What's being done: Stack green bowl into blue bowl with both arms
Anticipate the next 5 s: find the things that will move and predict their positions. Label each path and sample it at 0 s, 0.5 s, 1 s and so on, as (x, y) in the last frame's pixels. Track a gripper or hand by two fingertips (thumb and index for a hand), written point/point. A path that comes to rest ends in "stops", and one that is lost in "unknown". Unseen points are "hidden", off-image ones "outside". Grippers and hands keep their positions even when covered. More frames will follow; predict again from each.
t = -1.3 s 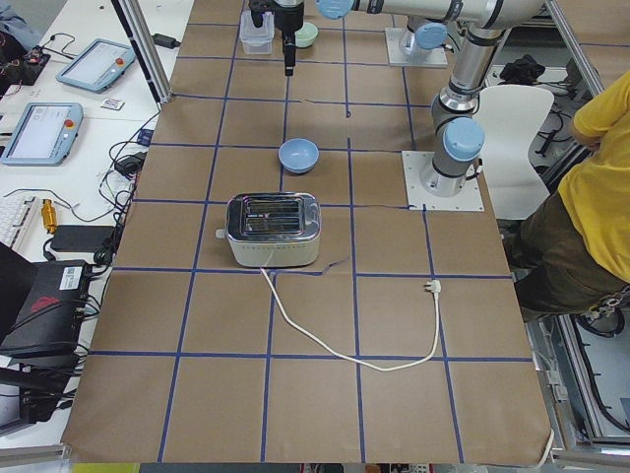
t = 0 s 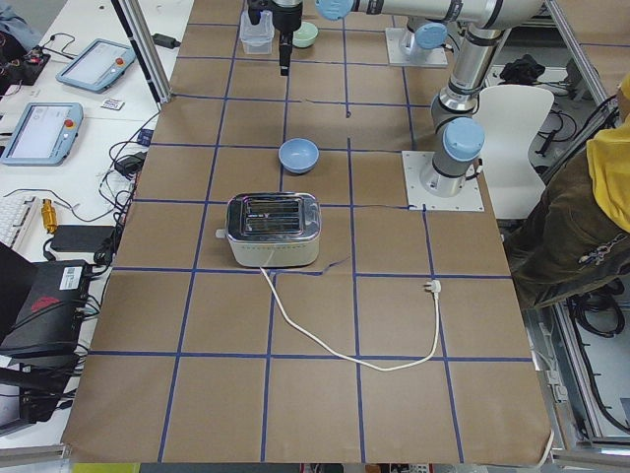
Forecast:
blue bowl: (298, 156) (298, 156) (298, 156) (298, 156) (298, 156) (298, 156) (297, 143) (295, 122) (293, 102) (298, 90) (304, 89)
right gripper: (285, 76)/(285, 72) (285, 78)/(285, 74) (285, 81)/(285, 77) (287, 89)/(287, 85) (293, 125)/(293, 120) (299, 161)/(299, 154) (300, 160)/(300, 154) (298, 138)/(298, 133) (295, 116)/(295, 113) (299, 105)/(299, 102) (305, 103)/(305, 100)

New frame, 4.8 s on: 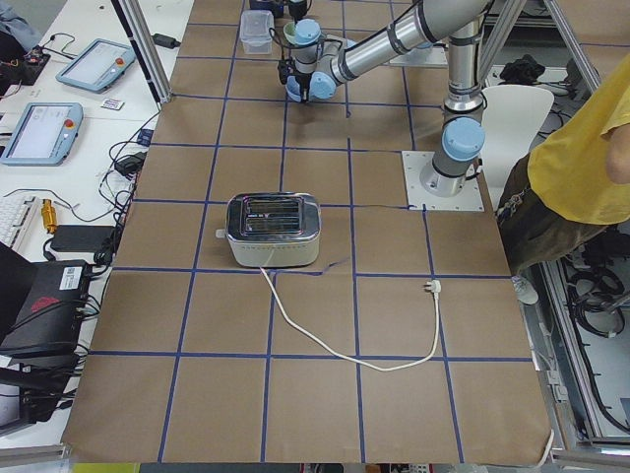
green bowl: (299, 33) (296, 26) (299, 31) (303, 39) (304, 53) (304, 72) (306, 79) (306, 84) stops
right gripper: (304, 102)/(304, 100) (306, 104)/(306, 100) (294, 94)/(294, 90) (281, 82)/(281, 78) (279, 78)/(279, 74) (285, 78)/(285, 74) (288, 80)/(288, 76) stops
left gripper: (297, 31)/(297, 28) (296, 24)/(296, 21) (296, 32)/(295, 29) (296, 42)/(294, 39) (296, 58)/(293, 57) (296, 77)/(293, 78) (298, 84)/(294, 85) (292, 81)/(286, 79) (282, 63)/(276, 60) outside outside
hand on the left: outside outside outside outside outside (597, 244)/(593, 251) (581, 252)/(574, 261) (579, 278)/(573, 288) (581, 301)/(574, 310) (577, 278)/(570, 289) (572, 251)/(564, 264)

